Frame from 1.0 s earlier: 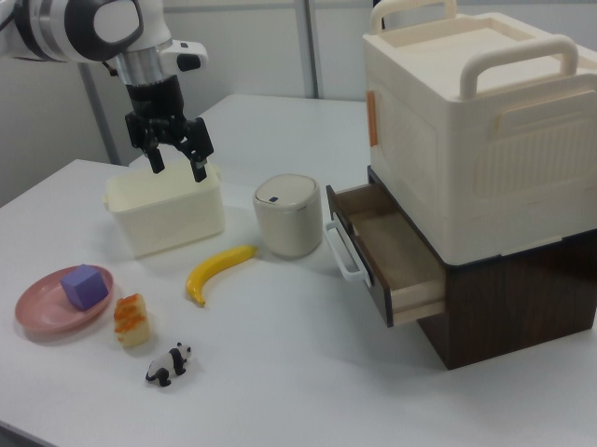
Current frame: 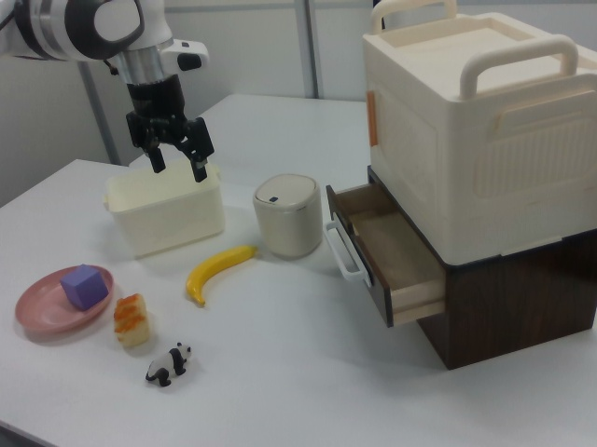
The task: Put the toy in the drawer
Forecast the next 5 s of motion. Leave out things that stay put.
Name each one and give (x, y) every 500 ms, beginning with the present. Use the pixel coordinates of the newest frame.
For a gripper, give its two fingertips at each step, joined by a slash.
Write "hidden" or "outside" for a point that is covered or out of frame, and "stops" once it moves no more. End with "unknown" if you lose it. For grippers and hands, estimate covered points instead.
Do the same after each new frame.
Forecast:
black and white toy panda: (169, 364) (169, 364) (169, 364) (169, 364) (169, 364) (175, 352) (190, 321) (208, 288) (245, 242) (281, 218) (316, 213)
gripper: (201, 180)/(163, 172) (218, 186)/(181, 176) (222, 233)/(186, 220) (203, 306)/(167, 291) (197, 349)/(162, 334) (190, 368)/(159, 354) (183, 368)/(169, 361) (215, 296)/(201, 290) (254, 240)/(237, 235) (289, 216)/(271, 214) (313, 216)/(293, 217)

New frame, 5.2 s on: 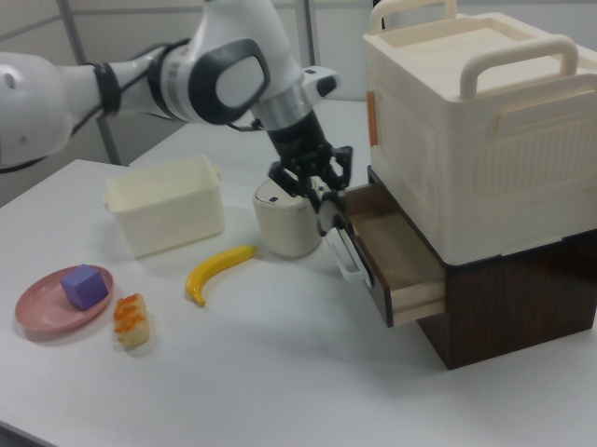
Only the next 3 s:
black and white toy panda: (332, 210) (376, 232) (421, 253) (437, 261) stops
gripper: (340, 207)/(320, 211) (368, 204)/(348, 211) (386, 202)/(358, 213) (366, 181)/(326, 191) (297, 187)/(256, 189) (238, 182)/(200, 181) (233, 180)/(196, 178)

